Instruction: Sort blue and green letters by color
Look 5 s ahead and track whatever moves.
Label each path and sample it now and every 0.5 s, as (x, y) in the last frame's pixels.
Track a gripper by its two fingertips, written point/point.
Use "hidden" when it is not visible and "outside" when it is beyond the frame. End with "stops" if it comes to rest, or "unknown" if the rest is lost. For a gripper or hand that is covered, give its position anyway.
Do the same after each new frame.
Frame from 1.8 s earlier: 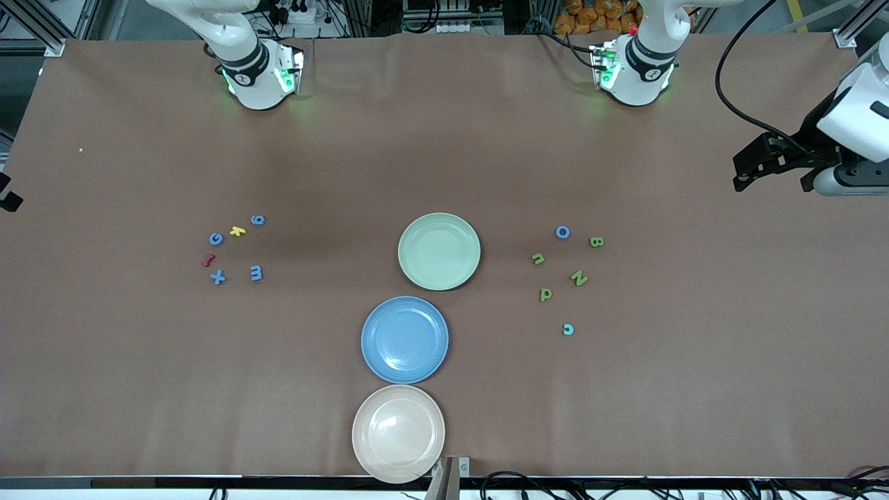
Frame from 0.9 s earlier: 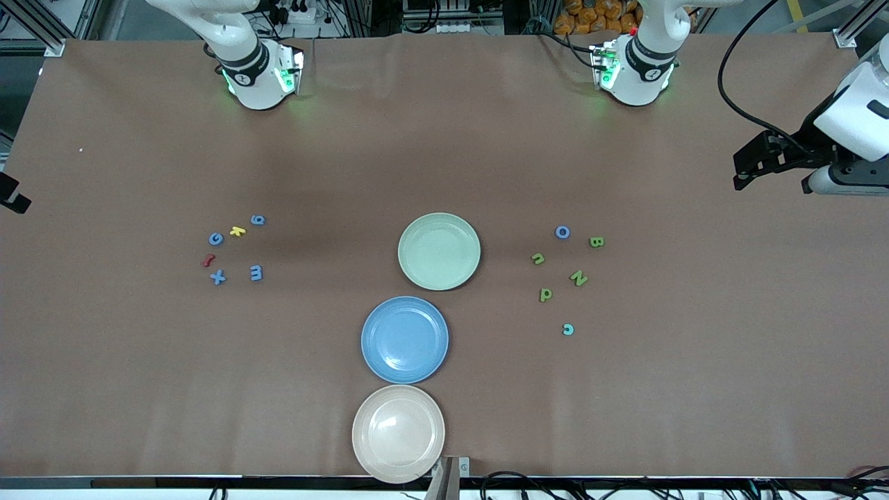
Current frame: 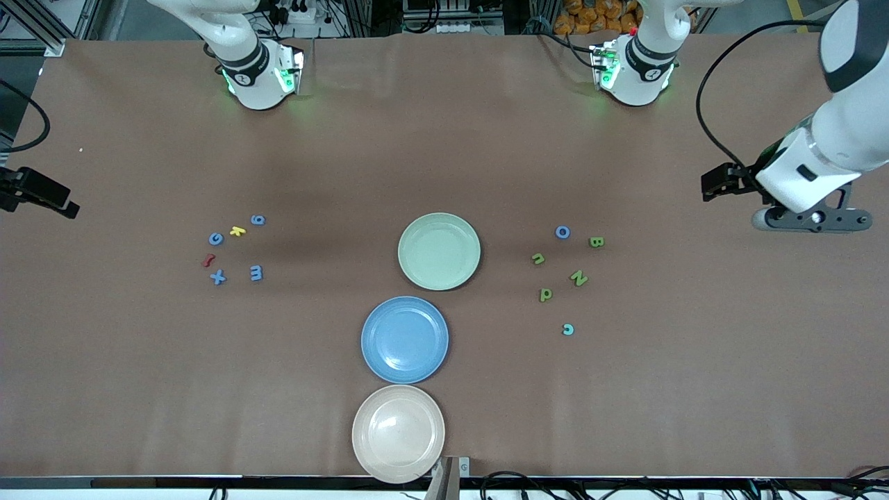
robot's left gripper: (707, 198)/(762, 199) (679, 221)/(727, 223) (623, 242)/(666, 240) (557, 261)/(596, 257) (532, 280)/(569, 278) (532, 284)/(569, 281) (530, 290)/(566, 289) (529, 290)/(566, 289) (534, 292)/(559, 291) (540, 293)/(551, 292) (539, 300)/(549, 298)
robot's right gripper: (19, 207)/(74, 213) (30, 204)/(84, 209) (29, 196)/(85, 201) (31, 195)/(86, 199) (32, 195)/(88, 198) (42, 197)/(97, 200) (50, 199)/(101, 201) (85, 210)/(135, 211) (142, 225)/(183, 225) (205, 246)/(236, 245) (234, 263)/(262, 261)

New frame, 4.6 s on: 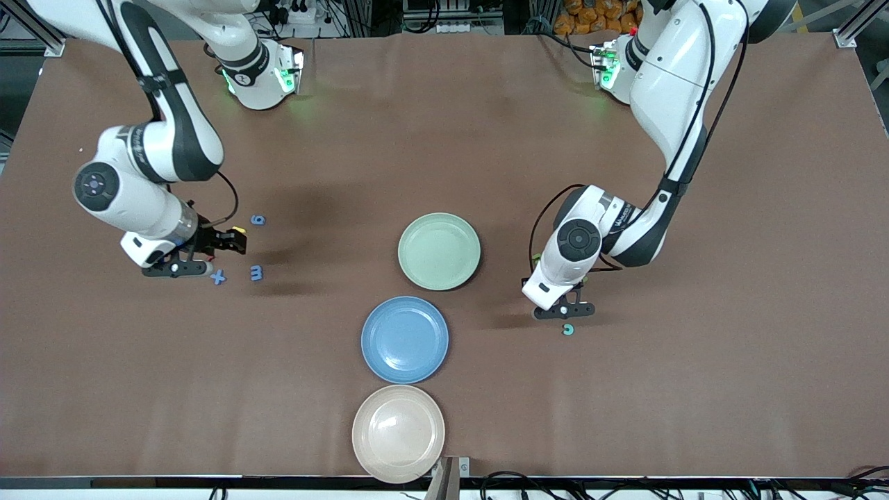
blue letter E: (256, 274) (256, 274) (256, 274) (255, 274) (261, 282) (290, 296) (334, 315) (397, 320) (407, 329) stops
robot's left gripper: (540, 294)/(550, 293) (538, 301)/(549, 300) (508, 289)/(518, 286) (471, 262)/(482, 260) (450, 239)/(460, 236) (452, 240)/(470, 234) (492, 271)/(527, 258) (512, 266)/(547, 256) stops
robot's right gripper: (212, 251)/(241, 249) (237, 266)/(265, 264) (245, 272)/(268, 268) (249, 275)/(261, 273) (248, 281)/(257, 280) (269, 292)/(279, 293) (334, 314)/(343, 317) (397, 317)/(406, 321) (389, 326)/(411, 337) (345, 308)/(379, 324) (265, 265)/(304, 275)

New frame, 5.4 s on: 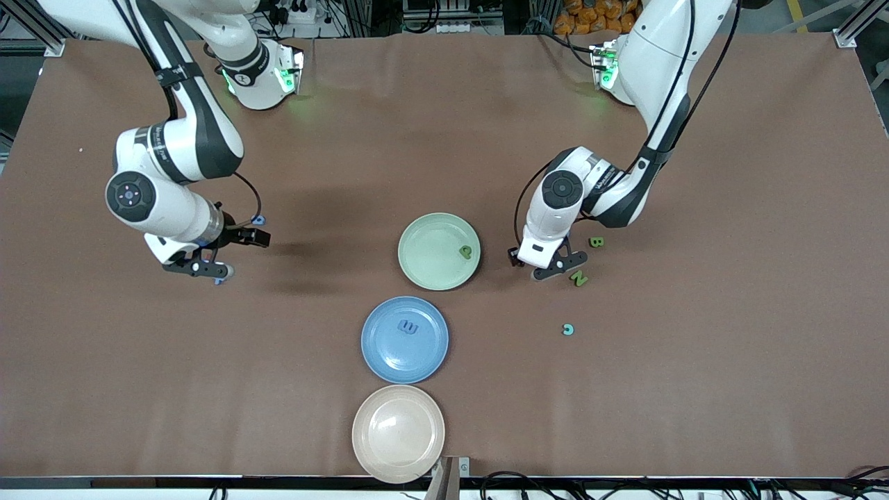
small green letter u: hidden hidden (511, 267) (474, 248) (450, 227) (454, 232) stops
small blue letter g: (257, 219) (257, 219) (257, 219) (257, 219) (257, 219) (257, 219) (257, 222) (261, 243) (303, 276) (358, 318) (389, 343)
robot's left gripper: (520, 264)/(540, 256) (525, 265)/(534, 261) (511, 270)/(521, 266) (467, 248)/(477, 244) (445, 225)/(459, 219) (458, 241)/(491, 226) (518, 279)/(552, 264) (531, 285)/(564, 268) (551, 291)/(583, 274) (560, 291)/(592, 275) (560, 288)/(591, 273)
robot's right gripper: (226, 238)/(264, 243) (231, 233)/(266, 235) (234, 221)/(267, 222) (243, 219)/(269, 219) (245, 218)/(267, 219) (250, 218)/(268, 219) (253, 219)/(265, 219) (254, 240)/(266, 241) (297, 268)/(309, 272) (356, 311)/(368, 317) (385, 338)/(398, 347)

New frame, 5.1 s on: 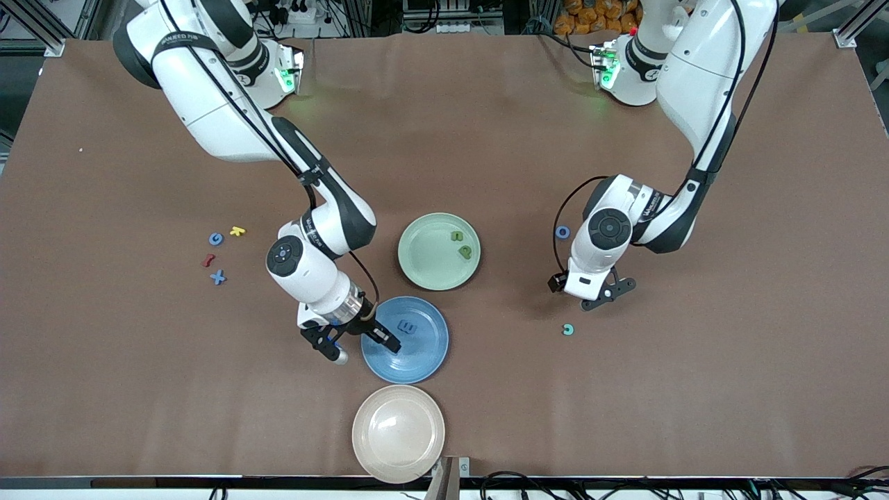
green letter N: hidden hidden hidden hidden hidden hidden (464, 240) (451, 236) (444, 233) stops
blue letter X: (218, 276) (218, 276) hidden hidden (218, 276) (218, 276) (218, 276) (218, 276) (246, 283) (300, 297) (354, 311)
robot's left gripper: (560, 288)/(591, 272) (561, 287)/(591, 271) (561, 287)/(591, 271) (567, 284)/(579, 278) (557, 285)/(568, 279) (497, 264)/(508, 258) (452, 233)/(464, 227) (430, 217)/(442, 211) (456, 251)/(486, 234) (519, 265)/(551, 249) (537, 236)/(571, 226)
robot's right gripper: (383, 338)/(398, 349) (336, 316)/(365, 336) (231, 277)/(265, 277) (197, 278)/(220, 269) (210, 276)/(231, 264) (210, 282)/(230, 268) (208, 283)/(224, 271) (212, 281)/(222, 274) (219, 286)/(230, 280) (281, 298)/(293, 295) (357, 306)/(369, 308)

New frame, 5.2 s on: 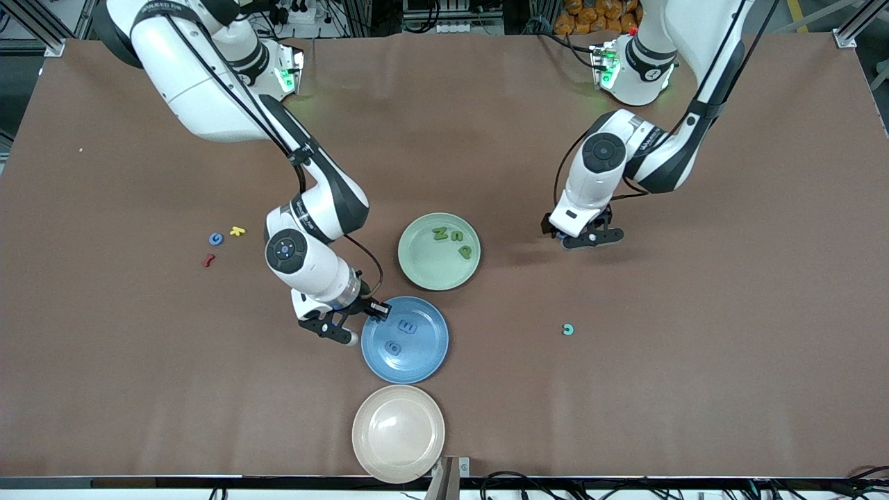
green letter B: (596, 242) hidden hidden hidden hidden hidden hidden hidden hidden (450, 232) (449, 232)
robot's left gripper: (552, 236)/(588, 229) (567, 237)/(603, 237) (577, 243)/(613, 243) (578, 243)/(612, 244) (591, 248)/(604, 248) (585, 251)/(597, 250) (546, 259)/(559, 257) (481, 242)/(493, 239) (454, 235)/(465, 230) (441, 238)/(454, 230) (455, 262)/(483, 243)
robot's right gripper: (374, 313)/(384, 317) (367, 321)/(390, 332) (328, 309)/(361, 324) (259, 259)/(295, 266) (204, 231)/(241, 235) (182, 231)/(213, 232) (197, 231)/(222, 232) (203, 234)/(224, 235) stops

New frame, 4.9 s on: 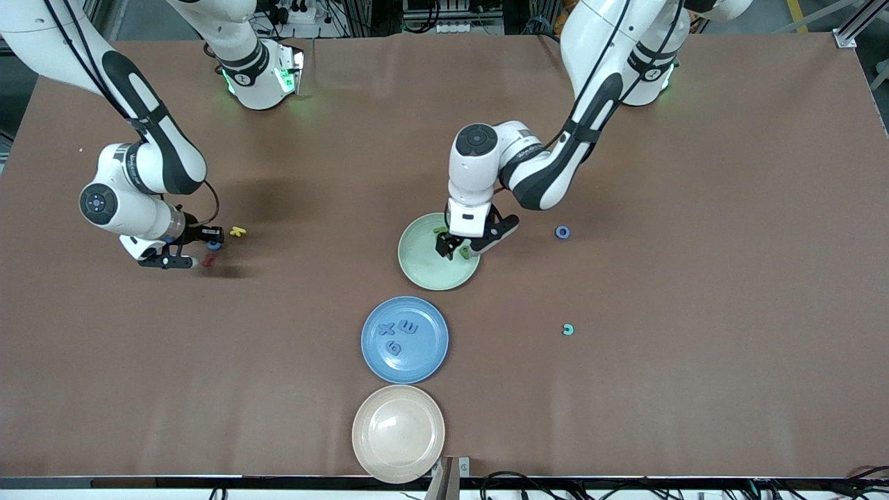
round blue letter G: (214, 243) (232, 258) (253, 274) (299, 301) (345, 329) (379, 350) (385, 358) stops
robot's left gripper: (448, 256)/(475, 238) (495, 278)/(526, 259) (552, 281)/(589, 265) (586, 276)/(626, 263) (616, 250)/(661, 245) (653, 229)/(701, 224) (686, 206)/(741, 206) (703, 196)/(762, 197) (709, 193)/(769, 194) stops
robot's right gripper: (209, 238)/(221, 239) (217, 246)/(228, 247) (254, 265)/(265, 269) (326, 296)/(336, 303) (364, 334)/(371, 343) (384, 334)/(392, 348) (365, 335)/(377, 365) (312, 291)/(338, 318) (216, 230)/(255, 245) (97, 214)/(150, 215) (27, 201)/(85, 201)

